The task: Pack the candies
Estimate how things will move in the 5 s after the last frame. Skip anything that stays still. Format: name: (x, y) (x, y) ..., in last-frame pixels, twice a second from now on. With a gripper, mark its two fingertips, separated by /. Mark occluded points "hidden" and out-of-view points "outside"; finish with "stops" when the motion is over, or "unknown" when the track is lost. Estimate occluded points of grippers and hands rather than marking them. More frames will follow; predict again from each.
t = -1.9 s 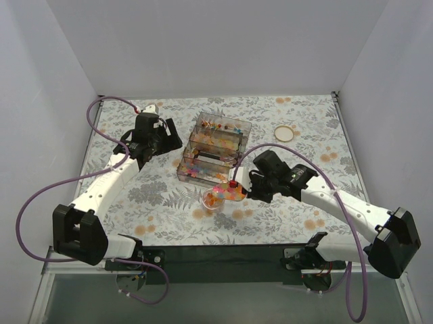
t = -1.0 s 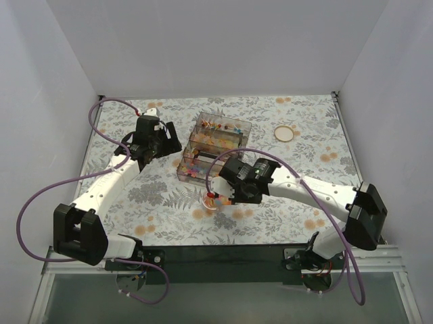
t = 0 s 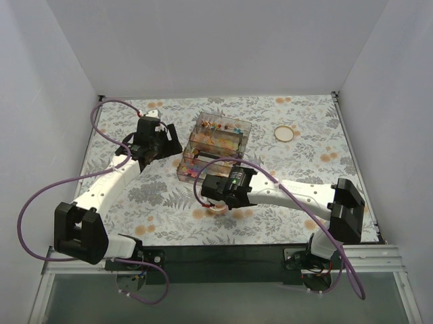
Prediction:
metal scoop: (224, 198) (224, 198) (217, 178) (215, 172) (215, 174) (215, 175) (216, 174) (213, 173) (211, 172) (207, 171) (203, 169)
robot's left gripper: (163, 152)/(181, 147) (164, 153)/(181, 148) (170, 159)/(184, 155) (179, 166)/(186, 164) (181, 167)/(186, 166) (185, 168)/(190, 167) (188, 168)/(192, 167) (188, 170)/(192, 169) (186, 169)/(190, 168) (181, 166)/(185, 166) (176, 145)/(187, 142)
robot's right gripper: (257, 192)/(257, 191) (257, 190)/(257, 189) (247, 172)/(247, 171) (233, 178)/(234, 177) (240, 178)/(240, 177) (245, 180)/(245, 179) (237, 176)/(238, 175) (229, 179)/(230, 178) (225, 179)/(225, 178) (219, 179)/(220, 178) (218, 174)/(218, 173)

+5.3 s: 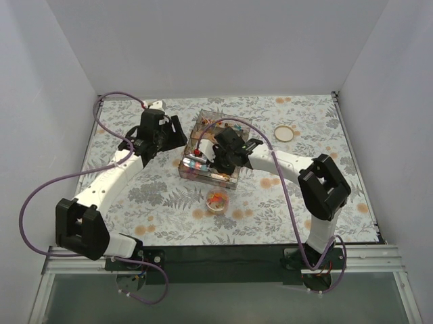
metal scoop: (202, 165) (225, 173) (230, 198) (226, 200) (225, 199) (227, 192) (232, 179) (226, 168) (222, 159) (255, 146) (287, 158)
robot's left gripper: (171, 143)/(186, 138) (156, 141)/(177, 136) (153, 147)/(174, 142) (153, 151)/(174, 146) (153, 152)/(174, 147) (154, 152)/(175, 148) (155, 153)/(176, 149) (160, 160)/(180, 156) (169, 166)/(186, 162) (171, 166)/(187, 162) (171, 163)/(187, 159)
robot's right gripper: (219, 171)/(220, 170) (239, 172)/(239, 171) (256, 196)/(256, 195) (260, 194)/(260, 193) (259, 191)/(259, 190) (256, 189)/(256, 187) (258, 184)/(258, 182) (258, 178)/(259, 177) (236, 168)/(237, 167) (254, 161)/(255, 160) (309, 173)/(310, 173)

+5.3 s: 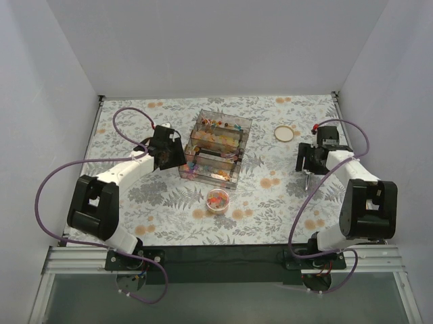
clear compartmented candy bin: (215, 148) (208, 147) (178, 149) (176, 148) (174, 147) (157, 135) (153, 134) stops
round gold lid: (284, 134) (284, 134) (284, 134) (284, 134) (284, 134) (284, 134) (284, 134) (284, 134) (284, 135) (284, 136) (273, 135)
robot's left gripper: (173, 165)/(184, 162) (158, 162)/(168, 160) (125, 152)/(139, 144) (149, 150)/(158, 144) (155, 158)/(157, 158) (136, 140)/(138, 139) (133, 140)/(135, 140) (122, 136)/(135, 133) (128, 116)/(141, 111) (160, 132)/(174, 129) (184, 142)/(196, 139)
robot's right gripper: (298, 169)/(315, 172) (286, 164)/(305, 165) (273, 169)/(293, 167) (274, 169)/(294, 165) (274, 174)/(293, 171) (272, 175)/(290, 170) (277, 138)/(296, 139) (286, 134)/(294, 136) (290, 135)/(298, 137) (296, 137)/(296, 137) (283, 132)/(283, 132)

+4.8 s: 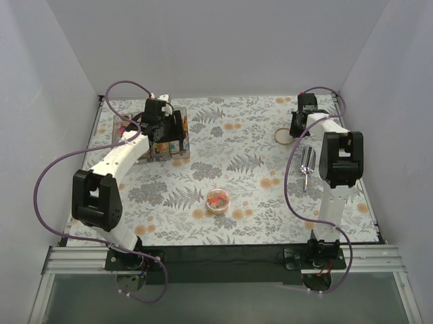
round gold lid: (284, 136) (254, 140) (237, 154) (234, 159) (232, 161) (226, 151) (228, 149) (230, 148) (229, 145) (226, 141) (226, 137)
robot's left gripper: (172, 138)/(185, 135) (195, 146)/(205, 144) (212, 152)/(221, 151) (220, 161)/(227, 161) (222, 161)/(223, 161) (212, 145)/(213, 145) (209, 127)/(211, 128) (216, 135)/(217, 136) (219, 140)/(220, 141) (218, 142)/(219, 142) (220, 138)/(221, 137)
robot's right gripper: (295, 136)/(295, 136) (263, 134)/(263, 134) (247, 150)/(247, 150) (245, 155)/(245, 155) (244, 156)/(244, 156) (234, 153)/(249, 149) (237, 142)/(248, 150) (233, 144)/(244, 144) (244, 154)/(246, 140) (238, 145)/(235, 126) (231, 144)/(224, 124)

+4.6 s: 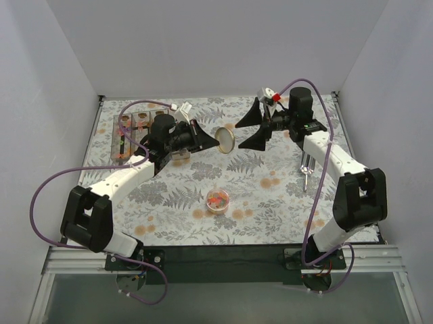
round gold lid: (225, 140) (226, 136) (226, 133) (226, 133) (226, 134) (226, 134) (225, 134) (225, 135) (231, 148) (234, 173) (227, 188)
robot's left gripper: (218, 142)/(219, 142) (220, 138)/(221, 137) (222, 138)/(222, 137) (222, 139)/(223, 138) (223, 139)/(224, 138) (224, 140)/(224, 139) (224, 140)/(224, 139) (219, 147)/(224, 141) (183, 138)/(199, 135) (151, 157)/(171, 154) (139, 165)/(160, 161)
robot's right gripper: (238, 145)/(235, 126) (231, 144)/(224, 124) (231, 143)/(223, 125) (230, 144)/(222, 125) (229, 144)/(220, 125) (228, 145)/(218, 126) (227, 144)/(219, 127) (227, 145)/(219, 129) (231, 159)/(229, 146) (230, 184)/(240, 172) (218, 197)/(230, 183)

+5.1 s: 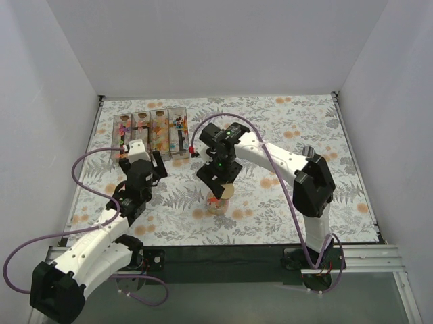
round gold lid: (225, 190) (220, 195) (220, 198) (219, 200) (219, 200) (220, 198) (221, 196) stops
robot's right gripper: (218, 197)/(230, 183) (215, 203)/(227, 188) (215, 207)/(226, 191) (215, 208)/(226, 191) (215, 209)/(226, 190) (215, 208)/(225, 189) (217, 206)/(226, 186) (218, 202)/(227, 182) (220, 204)/(229, 183) (220, 205)/(229, 185) (221, 196)/(228, 183)

